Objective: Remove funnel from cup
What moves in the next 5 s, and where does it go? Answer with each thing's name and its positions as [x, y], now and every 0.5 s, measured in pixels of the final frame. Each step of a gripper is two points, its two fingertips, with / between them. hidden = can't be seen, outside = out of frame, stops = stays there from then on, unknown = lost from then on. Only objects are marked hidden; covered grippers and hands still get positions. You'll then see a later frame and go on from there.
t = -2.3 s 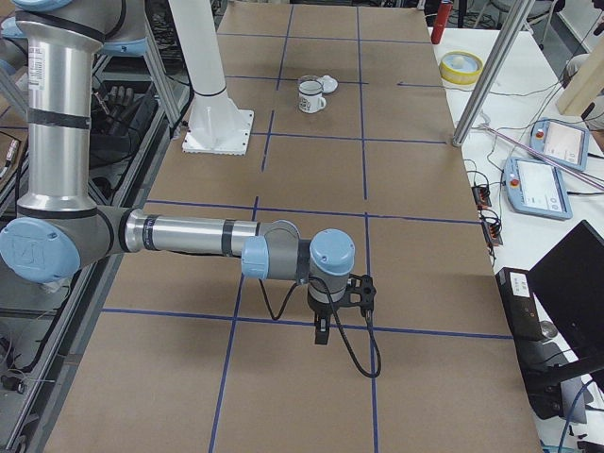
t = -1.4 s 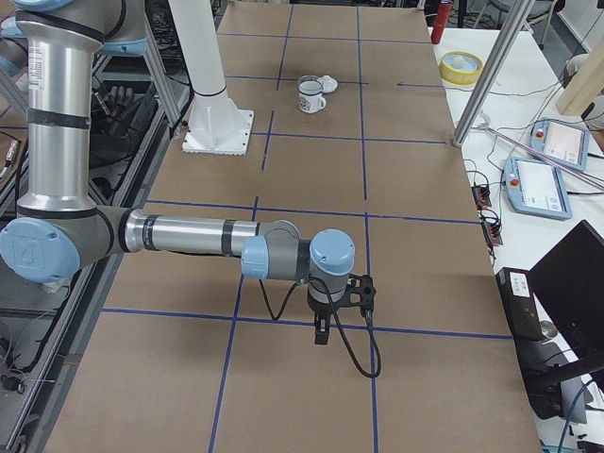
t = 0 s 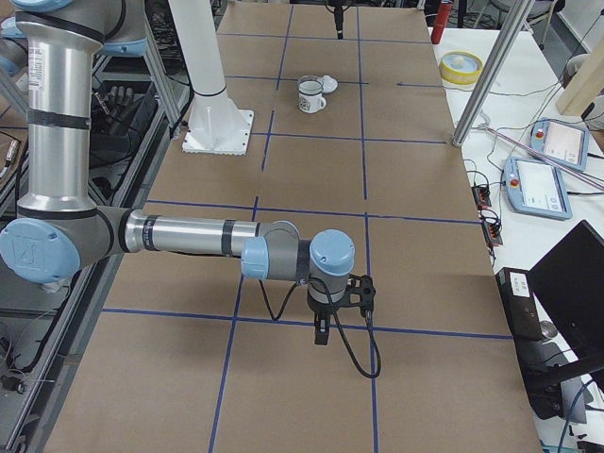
clear glass funnel: [310, 85] [310, 85] [310, 85] [311, 80] [313, 74] [315, 68] [322, 55] [345, 54] [375, 59] [381, 73] [384, 84]
robot's left gripper: [340, 32]/[340, 41] [319, 60]/[320, 70] [309, 83]/[312, 94] [309, 91]/[310, 102] [310, 96]/[310, 97] [315, 78]/[315, 78] [322, 57]/[322, 57] [348, 55]/[348, 55] [381, 57]/[382, 57] [395, 69]/[396, 68] [389, 82]/[389, 82]

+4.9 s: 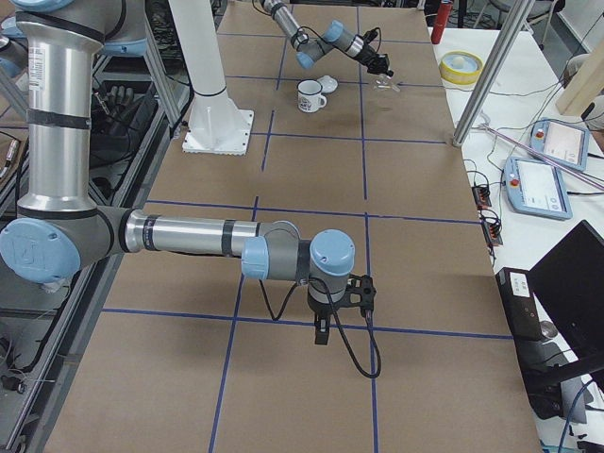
clear glass funnel: [385, 83] [383, 88] [381, 93] stops
robot's left gripper: [390, 79]/[391, 78] [387, 86]/[388, 86] [380, 88]/[390, 83] [369, 77]/[378, 76] [355, 62]/[359, 68] [343, 62]/[344, 71] [327, 75]/[327, 84] [325, 80]/[325, 85] [325, 81]/[326, 85] [325, 81]/[326, 85] [327, 74]/[327, 77]

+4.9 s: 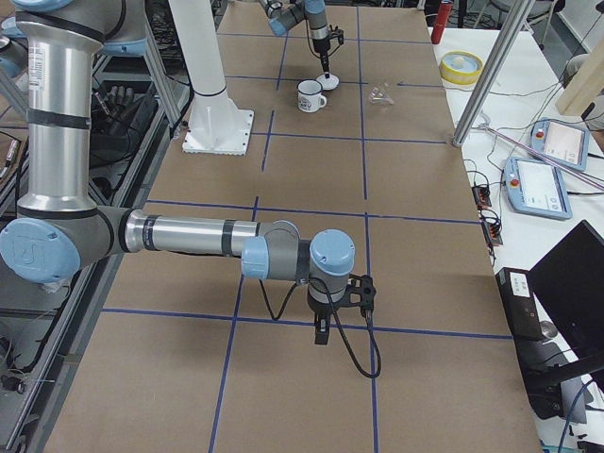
white cup lid: [327, 81] [327, 63] [323, 62] [315, 73] [310, 80] stops
robot's left gripper: [326, 78]/[326, 81] [330, 56]/[330, 60] [316, 60]/[318, 63] [308, 74]/[310, 78] [309, 78]/[311, 82] stops

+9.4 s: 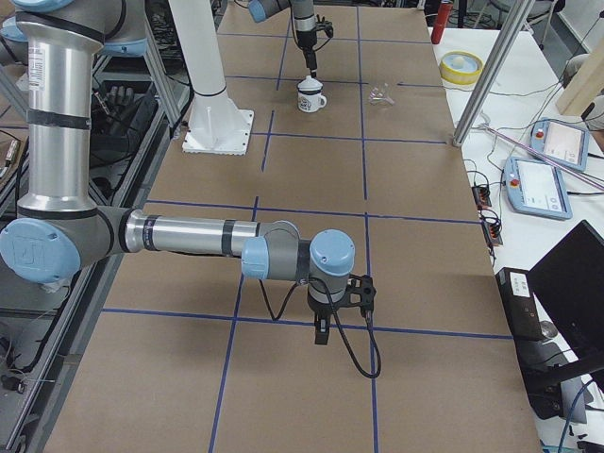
robot's left gripper: [308, 72]/[312, 81] [311, 78]/[315, 87] [313, 85]/[317, 94] [313, 87]/[318, 95] [314, 89]/[318, 97] [314, 90]/[318, 99] [313, 88]/[317, 96] [320, 75]/[323, 83] [344, 49]/[345, 58] [364, 27]/[363, 37] [358, 10]/[355, 19]

